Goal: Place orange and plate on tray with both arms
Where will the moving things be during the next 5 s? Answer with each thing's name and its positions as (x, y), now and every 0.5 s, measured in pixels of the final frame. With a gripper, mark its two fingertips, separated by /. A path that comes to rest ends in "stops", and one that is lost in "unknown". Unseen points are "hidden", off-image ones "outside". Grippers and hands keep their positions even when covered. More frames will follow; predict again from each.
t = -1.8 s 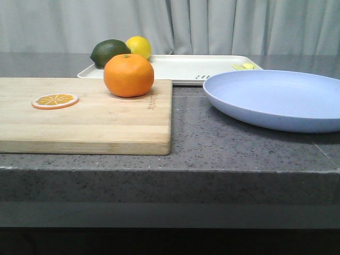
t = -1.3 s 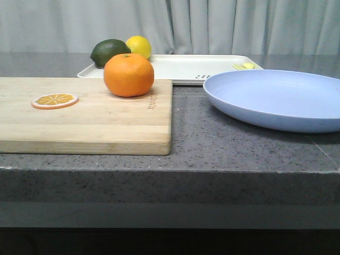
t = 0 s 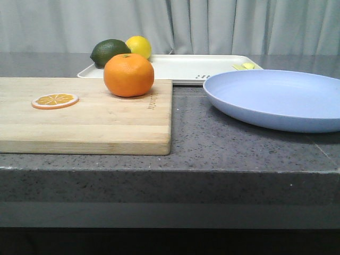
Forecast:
whole orange: (129, 75) (129, 75) (129, 75) (129, 75) (128, 75) (164, 59) (242, 51) (272, 82) stops
left gripper: outside outside (73, 28)/(129, 37) (92, 46)/(143, 56) (107, 67)/(154, 79) (144, 60)/(193, 71) (219, 52)/(273, 64) (248, 69)/(305, 83) (245, 45)/(312, 56) outside outside

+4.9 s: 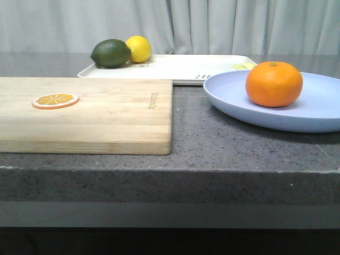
whole orange: (274, 84) (274, 84) (274, 84) (273, 84) (271, 84) (265, 78) (245, 44) (205, 13) (179, 52) (181, 55) (181, 57)
light blue plate: (284, 100) (284, 100) (284, 100) (283, 100) (282, 99) (277, 93) (256, 58) (214, 25) (187, 58) (189, 61) (191, 64)
right gripper: outside outside outside outside outside outside (318, 67)/(320, 79) (265, 28)/(267, 40) (231, 57)/(234, 68) (232, 59)/(235, 70) (226, 54)/(244, 67)

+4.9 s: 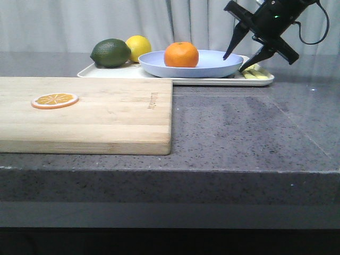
right gripper: (224, 59)/(240, 71) (232, 40)/(253, 54) outside outside outside outside outside outside outside outside outside

